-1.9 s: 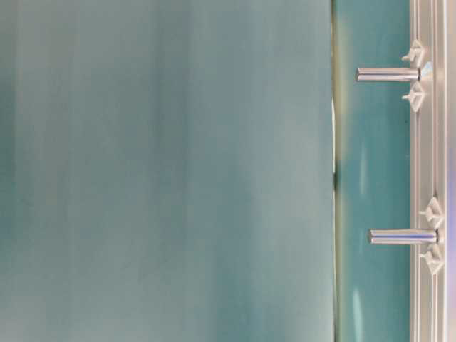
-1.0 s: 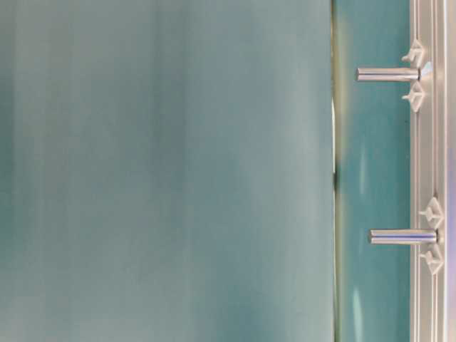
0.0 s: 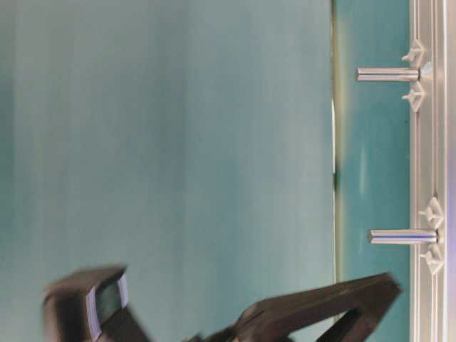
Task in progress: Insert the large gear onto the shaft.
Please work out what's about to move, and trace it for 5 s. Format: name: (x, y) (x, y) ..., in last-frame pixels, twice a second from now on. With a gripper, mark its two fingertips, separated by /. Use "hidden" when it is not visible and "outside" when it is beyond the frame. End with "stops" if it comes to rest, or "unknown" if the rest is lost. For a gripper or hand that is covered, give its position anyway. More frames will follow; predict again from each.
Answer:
robot's left gripper: (368, 279)/(370, 281) (450, 266)/(453, 267) outside outside outside outside outside outside outside outside outside

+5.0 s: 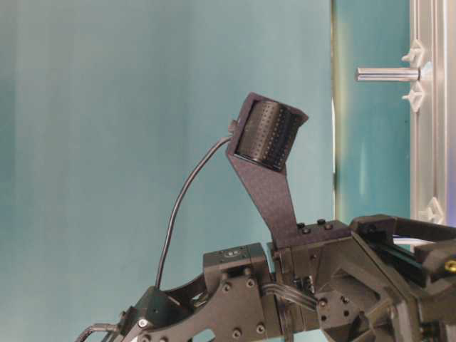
large blue gear: hidden hidden (455, 267) (410, 230) (320, 164) (315, 103) (337, 59) (359, 55) (347, 70) (351, 75) (360, 68)
robot's left gripper: outside outside outside (358, 211)/(397, 228) (253, 144)/(267, 149) (269, 91)/(291, 92) (291, 49)/(317, 41) (313, 43)/(341, 37) (309, 64)/(333, 58) (319, 71)/(346, 65) (325, 60)/(354, 54)

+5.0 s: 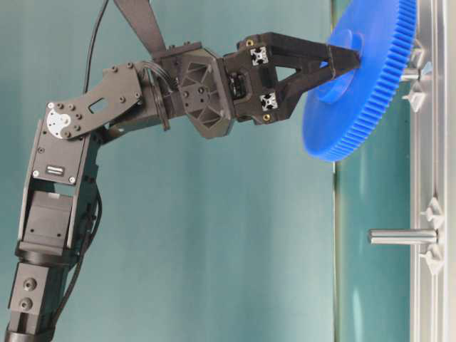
large blue gear: (360, 68) (360, 73) (360, 77) (359, 75) (359, 74) (357, 73) (376, 74) (407, 75) stops
robot's left gripper: (325, 60)/(354, 54) (322, 71)/(348, 64) (320, 75)/(346, 70) (314, 63)/(339, 56) (313, 63)/(338, 55) (312, 62)/(337, 55) (277, 58)/(300, 46) (263, 47)/(283, 35) (274, 51)/(295, 37) (270, 92)/(287, 82) (237, 118)/(248, 108)

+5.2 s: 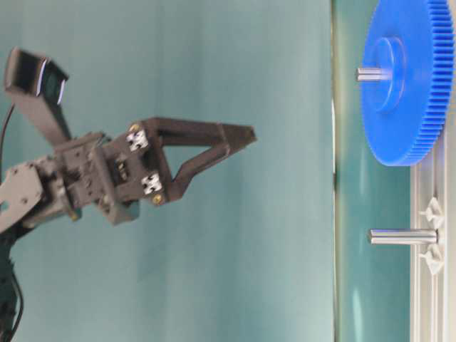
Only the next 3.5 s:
robot's left gripper: (230, 129)/(239, 119) (211, 121)/(218, 109) (214, 101)/(221, 85) (229, 90)/(239, 73) (229, 90)/(237, 71) (231, 89)/(240, 69) (232, 87)/(241, 67) (235, 87)/(245, 67)

